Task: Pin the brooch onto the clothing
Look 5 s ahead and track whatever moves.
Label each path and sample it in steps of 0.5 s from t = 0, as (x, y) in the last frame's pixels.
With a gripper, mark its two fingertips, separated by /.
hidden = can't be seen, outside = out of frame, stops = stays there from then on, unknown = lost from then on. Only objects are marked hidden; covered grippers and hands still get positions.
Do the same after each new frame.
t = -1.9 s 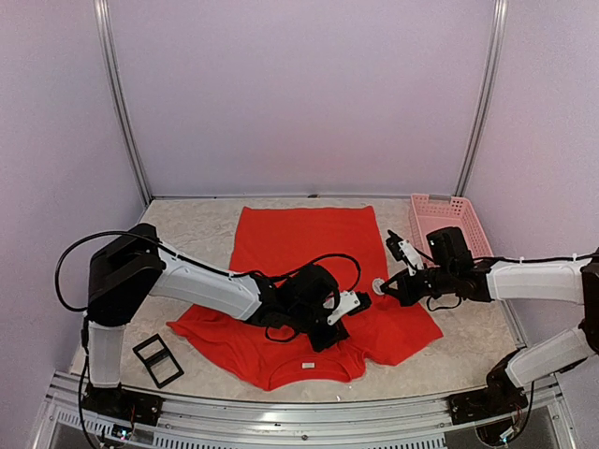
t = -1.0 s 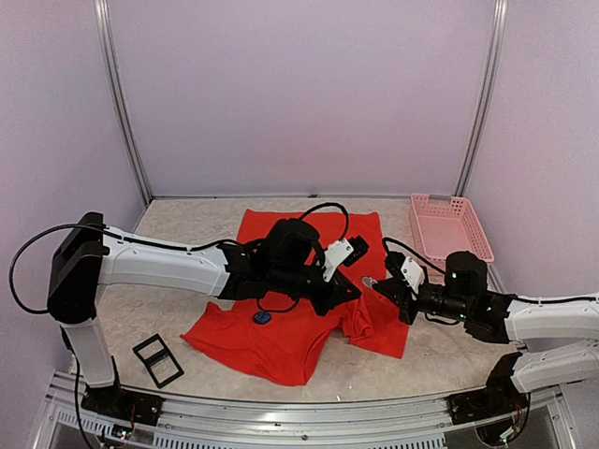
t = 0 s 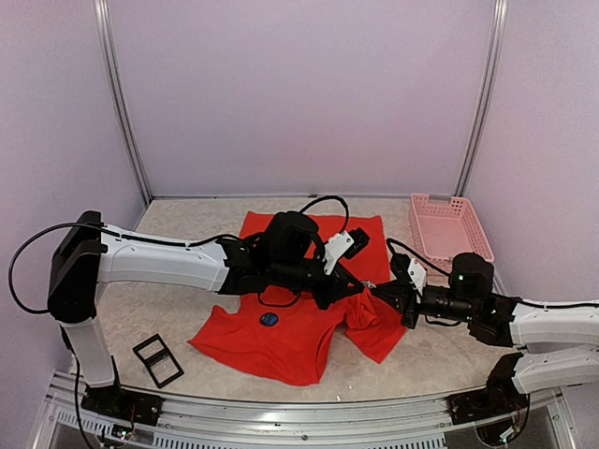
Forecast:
round silver-backed brooch: (369, 284) (366, 286) (363, 290) (362, 292) (362, 296) (362, 297) (364, 296) (366, 296) (365, 294) (365, 288) (364, 284)
robot's left gripper: (361, 288)/(361, 288) (354, 285)/(360, 294) (347, 286)/(355, 296) (351, 299)/(359, 310) (352, 292)/(355, 301) (354, 299)/(354, 299) (356, 299)/(356, 299) (357, 299)/(357, 299) (357, 299)/(357, 299) (358, 294)/(358, 294) (356, 290)/(356, 290)
robot's right gripper: (371, 291)/(371, 290) (371, 289)/(371, 288) (368, 294)/(368, 294) (368, 296)/(368, 296) (366, 301)/(366, 301) (365, 303)/(365, 302) (365, 308)/(366, 294) (363, 308)/(363, 301) (361, 304)/(361, 299) (362, 296)/(362, 293) (362, 292)/(362, 290)

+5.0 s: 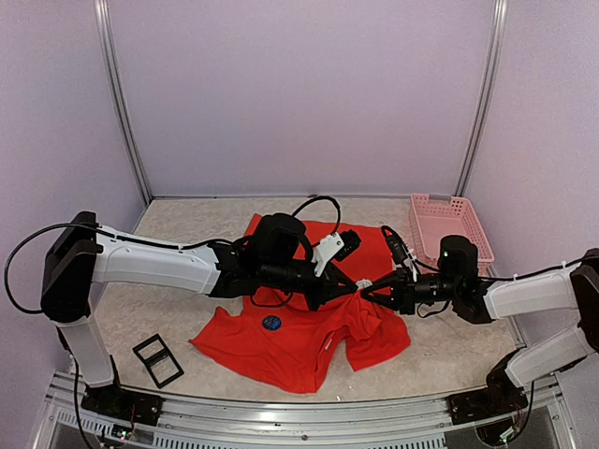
red T-shirt: (307, 302) (307, 302) (307, 302) (307, 302) (307, 302) (307, 302) (308, 301) (308, 301) (307, 298) (303, 293) (301, 277)
round silver-backed brooch: (364, 284) (364, 282) (364, 282) (364, 282) (363, 282) (364, 281) (364, 281) (366, 303) (375, 323) (385, 304) (364, 300)
round dark blue brooch: (271, 323) (271, 323) (271, 323) (271, 323) (271, 323) (271, 323) (271, 323) (271, 323) (272, 322) (274, 320) (254, 295)
robot's left gripper: (356, 290)/(356, 290) (357, 288)/(357, 288) (357, 290)/(357, 290) (356, 290)/(356, 290) (356, 291)/(356, 291) (357, 288)/(357, 288) (358, 287)/(358, 287) (353, 302)/(353, 302) (350, 331)/(352, 354) (255, 304)/(266, 311) (237, 260)/(253, 269)
robot's right gripper: (362, 292)/(362, 290) (363, 290)/(363, 289) (364, 290)/(365, 287) (362, 290)/(362, 286) (361, 290)/(362, 288) (363, 288)/(363, 286) (364, 285)/(365, 283) (374, 276)/(376, 269) (376, 270)/(376, 270) (361, 227)/(361, 227) (372, 212)/(372, 212)

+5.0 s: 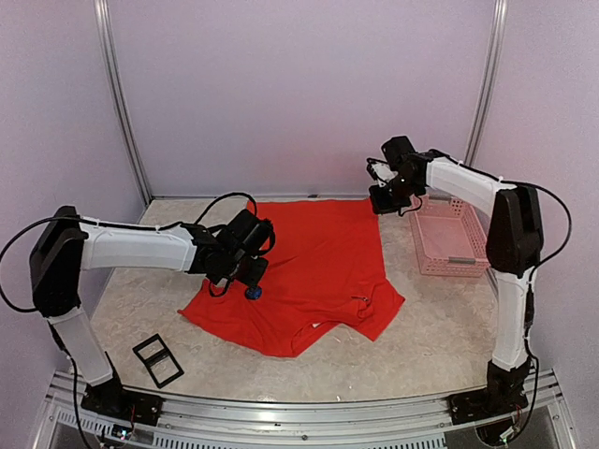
red T-shirt: (300, 276) (302, 273) (304, 271) (312, 296) (315, 313) (308, 315) (309, 278) (303, 271) (300, 269) (299, 286) (302, 291)
round silver-backed brooch: (362, 299) (362, 299) (362, 299) (363, 330) (352, 355) (352, 353) (361, 303) (351, 295) (348, 293) (356, 315) (357, 323)
round dark blue brooch: (253, 293) (253, 293) (254, 295) hidden hidden (245, 326) (255, 289) (247, 281) hidden hidden hidden
robot's left gripper: (244, 262)/(260, 271) (279, 333)/(299, 350) (286, 347)/(286, 347) (269, 367)/(269, 367) (245, 384)/(255, 398) (249, 263)/(262, 268) (238, 233)/(250, 234) (232, 221)/(250, 224) (237, 311)/(254, 316) (236, 342)/(255, 347) (224, 322)/(246, 329)
robot's right gripper: (374, 212)/(374, 212) (377, 321)/(392, 315) (375, 333)/(376, 332) (419, 353)/(419, 353) (431, 359)/(438, 357) (381, 271)/(383, 271) (355, 222)/(356, 222) (355, 197)/(355, 197) (357, 319)/(357, 319) (386, 349)/(386, 349) (402, 309)/(402, 309)

